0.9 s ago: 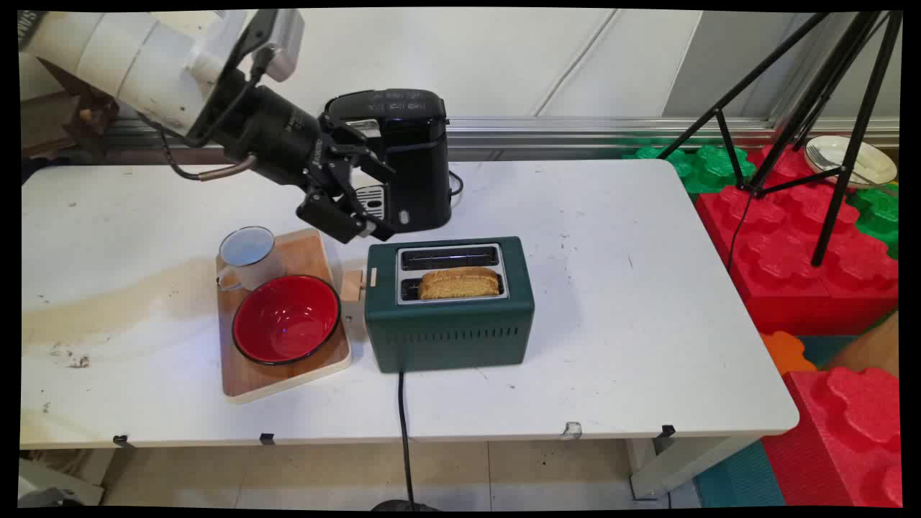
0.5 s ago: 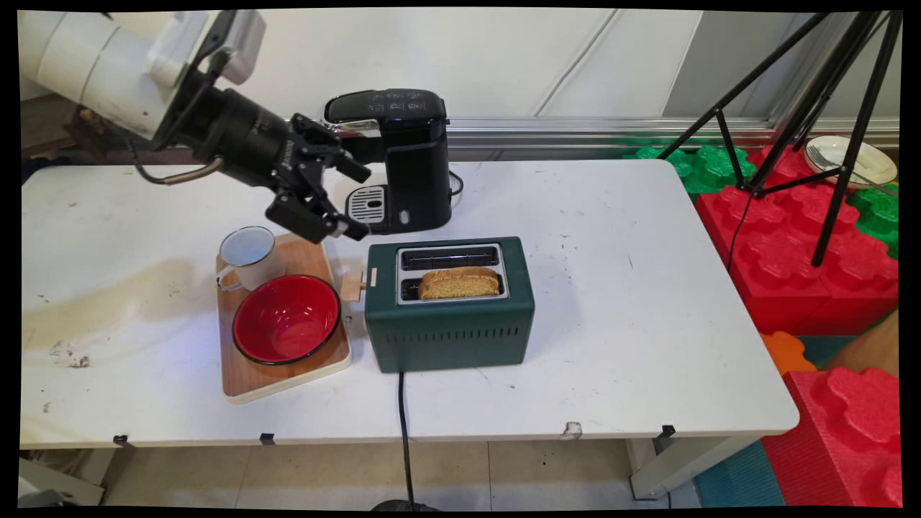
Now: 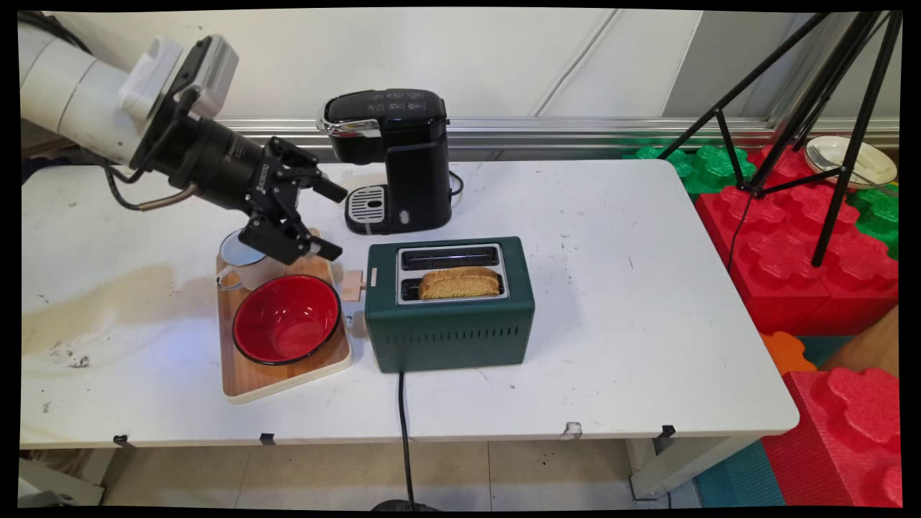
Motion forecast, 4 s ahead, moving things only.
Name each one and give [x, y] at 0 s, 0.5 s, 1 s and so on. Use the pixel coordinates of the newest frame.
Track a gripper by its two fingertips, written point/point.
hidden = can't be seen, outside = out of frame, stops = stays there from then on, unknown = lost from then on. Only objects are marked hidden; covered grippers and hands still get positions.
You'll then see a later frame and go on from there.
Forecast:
beige toaster lever: [351, 285] [351, 285] [351, 285] [351, 285] [351, 286] [351, 286] [351, 295] [351, 306] [350, 311]
black robot gripper: [338, 255]/[344, 197] [330, 268]/[334, 212] [330, 276]/[334, 227] [336, 264]/[341, 256] [343, 271]/[348, 266] [351, 280]/[355, 274] [355, 289]/[359, 284] [354, 301]/[359, 294] [354, 307]/[358, 300]

